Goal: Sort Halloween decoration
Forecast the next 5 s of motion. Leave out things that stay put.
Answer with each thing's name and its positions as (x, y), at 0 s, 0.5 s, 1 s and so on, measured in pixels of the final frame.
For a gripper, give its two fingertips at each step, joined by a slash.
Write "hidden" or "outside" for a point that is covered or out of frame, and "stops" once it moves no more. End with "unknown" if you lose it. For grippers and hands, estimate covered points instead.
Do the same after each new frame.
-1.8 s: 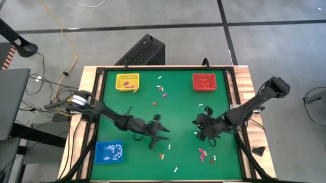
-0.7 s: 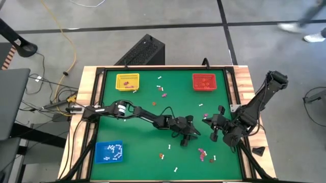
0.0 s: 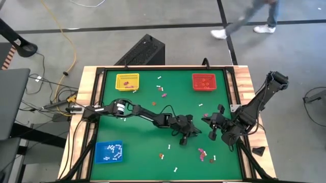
robot's left gripper: (195, 135)/(195, 136) (181, 141)/(181, 141) (139, 149)/(139, 150) (117, 152)/(117, 152) (114, 152)/(115, 155) (132, 127)/(133, 130) (151, 93)/(152, 96) (158, 83)/(159, 86) (158, 84)/(158, 86) (157, 86)/(157, 89) (158, 86)/(158, 86)

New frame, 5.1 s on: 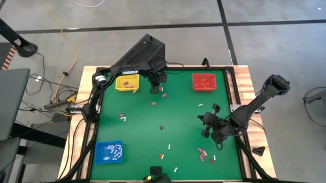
robot's left gripper: (158, 85)/(158, 85) (152, 91)/(152, 91) (132, 124)/(132, 124) (114, 143)/(114, 143) (117, 148)/(117, 150) (117, 145)/(118, 148) (146, 147)/(145, 150) (165, 127)/(164, 131) (163, 125)/(162, 131) (161, 127)/(160, 130) (164, 126)/(163, 129)

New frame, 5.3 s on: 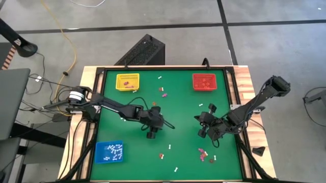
small orange pumpkin: hidden hidden hidden hidden hidden hidden (188, 100) (200, 89) (201, 95) (201, 98) hidden
robot's left gripper: (163, 123)/(162, 129) (162, 124)/(161, 131) (160, 124)/(159, 130) (158, 125)/(157, 131) (157, 127)/(156, 129) (169, 120)/(169, 123) (192, 93)/(193, 96) (204, 84)/(204, 87) (196, 80)/(197, 86) (154, 93)/(154, 99) (143, 112)/(143, 119)
robot's right gripper: (194, 117)/(194, 117) (194, 117)/(194, 117) (194, 117)/(194, 117) (194, 117)/(194, 117) (194, 117)/(194, 117) (194, 117)/(194, 117) (194, 117)/(195, 117) (195, 117)/(195, 117) (195, 120)/(195, 120) (197, 115)/(197, 115) (197, 103)/(198, 102)

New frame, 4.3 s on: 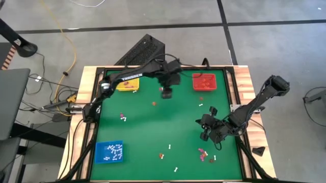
robot's left gripper: (171, 86)/(171, 92) (141, 103)/(141, 110) (138, 118)/(137, 126) (135, 119)/(134, 127) stops
robot's right gripper: (196, 121)/(196, 120) (196, 107)/(197, 106) (198, 102)/(202, 100) (198, 99)/(204, 98) (199, 100)/(205, 98) (200, 100)/(203, 99) (195, 99)/(198, 98) (194, 96)/(197, 95) (194, 98)/(200, 95) (192, 98)/(198, 95) (194, 97)/(196, 96)

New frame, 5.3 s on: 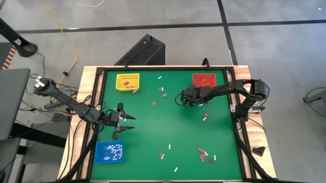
small orange pumpkin: (201, 98) hidden hidden hidden hidden (202, 86) stops
small pink bat: (201, 150) (201, 150) (201, 150) (201, 150) hidden hidden hidden hidden hidden (194, 148) hidden
robot's right gripper: (193, 99)/(195, 98) (195, 92)/(197, 91) (201, 83)/(203, 81) (199, 84)/(205, 80) (197, 121)/(201, 115) (196, 157)/(198, 150) (200, 153)/(203, 147) (199, 155)/(202, 148) (199, 151)/(200, 150) (178, 140)/(178, 140) (190, 147)/(192, 144)

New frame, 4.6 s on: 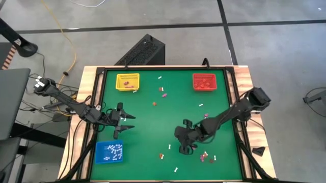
small pink bat: (194, 148) hidden hidden hidden hidden hidden hidden hidden hidden hidden (172, 141)
robot's right gripper: (177, 139)/(177, 139) (191, 148)/(193, 144) (192, 151)/(195, 146) (192, 148)/(192, 148) (182, 142)/(182, 142) (177, 139)/(177, 139) (172, 137)/(172, 137) (170, 141)/(170, 139) (168, 143)/(169, 137) stops

